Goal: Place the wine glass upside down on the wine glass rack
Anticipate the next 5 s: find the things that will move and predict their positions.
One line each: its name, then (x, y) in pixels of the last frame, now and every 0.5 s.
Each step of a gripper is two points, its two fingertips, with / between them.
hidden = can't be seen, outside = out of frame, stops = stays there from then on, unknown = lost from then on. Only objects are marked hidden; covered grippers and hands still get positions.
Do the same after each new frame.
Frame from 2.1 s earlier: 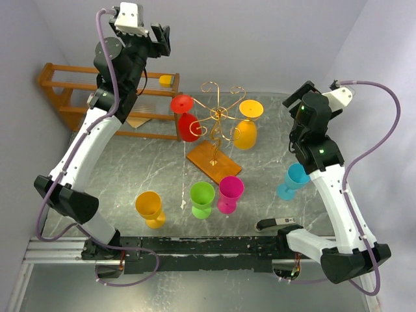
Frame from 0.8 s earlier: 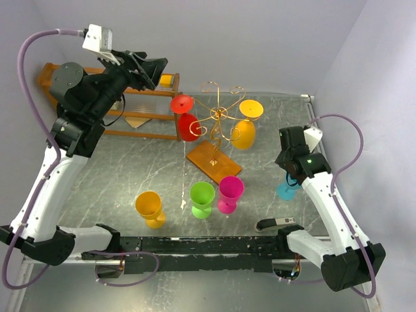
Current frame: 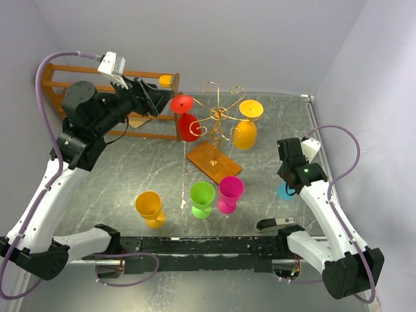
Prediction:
blue wine glass: (293, 179) (296, 169) (305, 139) (301, 109) (283, 93) (276, 94) (272, 97) (268, 99) (262, 103) (256, 111) (258, 131)
robot's left gripper: (156, 86)/(172, 92) (167, 96)/(179, 104) (179, 98)/(186, 106) (214, 106)/(219, 107) (235, 96)/(241, 94) (251, 96)/(260, 90) (252, 87)/(256, 83) (256, 81)/(257, 79) (257, 79)/(257, 79) (254, 90)/(254, 90) (263, 120)/(263, 120)
robot's right gripper: (287, 171)/(292, 174) (290, 166)/(291, 166) (309, 131)/(310, 132) (309, 108)/(309, 109) (292, 96)/(293, 96) (288, 102)/(289, 102) (280, 109)/(281, 109) (272, 118)/(272, 117) (265, 121)/(266, 121) (288, 122)/(294, 127) (286, 110)/(290, 116)

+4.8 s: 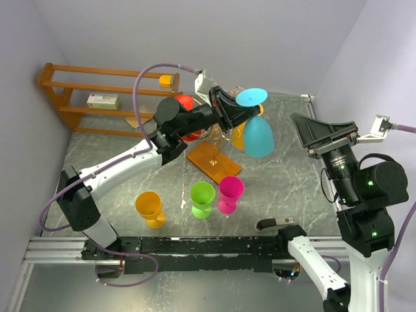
blue wine glass: (257, 127) (259, 138) (261, 146) (269, 147) (268, 151) (252, 143) (247, 138) (237, 139) (227, 141) (222, 142) (228, 147)
robot's left gripper: (260, 110)/(260, 110) (268, 131)/(268, 131) (269, 136)/(269, 136) (266, 130)/(267, 145) (236, 122)/(243, 138) (196, 129)/(208, 143) (181, 129)/(194, 142) stops
robot's right gripper: (294, 112)/(298, 118) (275, 110)/(278, 117) (271, 117)/(272, 121) (279, 125)/(280, 126) (283, 131)/(283, 132) (261, 124)/(262, 125) (258, 117)/(258, 118) (248, 119)/(248, 120) (234, 121)/(235, 121) (226, 122)/(226, 123) (231, 128)/(231, 129)

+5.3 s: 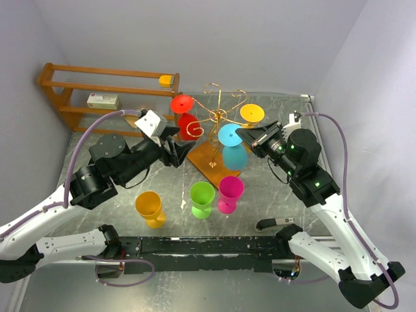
pink wine glass: (230, 194) (230, 194) (230, 194) (230, 194) (230, 194) (230, 194) (229, 195) (233, 191) (235, 181) (226, 148) (210, 109)
robot's left gripper: (180, 128)/(194, 141) (182, 130)/(196, 143) (184, 136)/(198, 149) (175, 146)/(189, 158) (174, 158)/(188, 169) (173, 156)/(187, 165) (169, 151)/(184, 161) (169, 151)/(184, 161) (175, 145)/(189, 156) (147, 124)/(157, 129) (153, 118)/(160, 120)
robot's right gripper: (237, 130)/(238, 131) (238, 127)/(241, 133) (243, 128)/(249, 136) (256, 156)/(265, 163) (248, 172)/(260, 177) (243, 187)/(254, 188) (236, 189)/(244, 190) (243, 189)/(245, 189) (257, 173)/(258, 173) (247, 148)/(248, 147) (235, 105)/(236, 105)

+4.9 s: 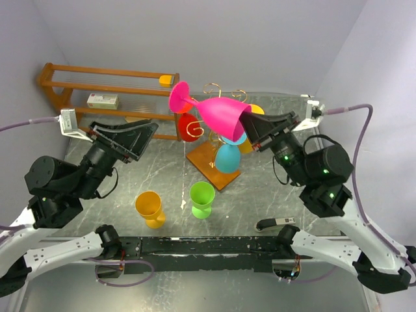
pink wine glass: (214, 112) (199, 102) (193, 102) (186, 105) (184, 105) (184, 109) (190, 125) (196, 138) (196, 137) (204, 125) (223, 96)
robot's left gripper: (150, 120)/(157, 122) (169, 116)/(172, 115) (166, 101)/(162, 99) (167, 89)/(164, 87) (170, 80)/(170, 80) (161, 75)/(161, 75) (189, 115)/(189, 115) (202, 126)/(202, 126) (206, 129)/(206, 129) (203, 121)/(209, 135) (176, 111)/(190, 128)
robot's right gripper: (238, 111)/(239, 110) (227, 97)/(228, 97) (218, 101)/(219, 101) (211, 106)/(211, 105) (210, 113)/(211, 112) (216, 123)/(225, 112) (224, 117)/(232, 107) (207, 115)/(211, 108) (207, 125)/(207, 125) (211, 120)/(211, 120) (228, 87)/(229, 88)

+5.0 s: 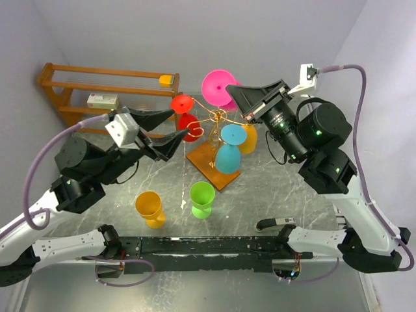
pink wine glass: (224, 94) (244, 76) (261, 68) (245, 82) (234, 96) (231, 106) (238, 108) (246, 108) (251, 108) (246, 106) (241, 105)
robot's left gripper: (174, 111)/(188, 128) (171, 121)/(183, 131) (171, 129)/(181, 136) (175, 139)/(186, 147) (174, 140)/(186, 148) (168, 145)/(182, 152) (165, 148)/(179, 154) (164, 150)/(178, 156) (166, 150)/(180, 157) (168, 150)/(183, 157) (164, 150)/(178, 157)
robot's right gripper: (229, 85)/(229, 86) (230, 85)/(232, 85) (252, 59)/(253, 60) (233, 74)/(234, 74) (226, 82)/(227, 83) (225, 93)/(225, 94) (233, 96)/(234, 97) (242, 92)/(243, 93) (246, 90)/(247, 91) (245, 87)/(246, 87) (239, 87)/(241, 88)

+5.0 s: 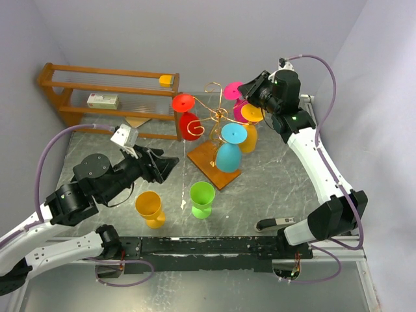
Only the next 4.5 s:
pink wine glass: (241, 105) (233, 107) stops
green wine glass: (202, 199) (202, 199) (202, 199) (202, 199) (202, 199) (201, 200) (198, 196) (196, 177) (188, 146) (180, 126)
robot's left gripper: (163, 150)/(178, 157) (164, 150)/(179, 158) (179, 160)/(194, 173) (179, 182)/(194, 192) (182, 190)/(193, 195) (188, 192)/(192, 193) (186, 188)/(186, 188) (179, 169)/(179, 169) (163, 138)/(163, 138) (157, 126)/(157, 126)
robot's right gripper: (239, 87)/(241, 89) (238, 84)/(249, 90) (245, 82)/(259, 90) (270, 118)/(284, 126) (266, 140)/(280, 145) (262, 143)/(276, 148) (264, 142)/(277, 148) (259, 135)/(269, 139) (253, 130)/(259, 130) (246, 107)/(250, 112)

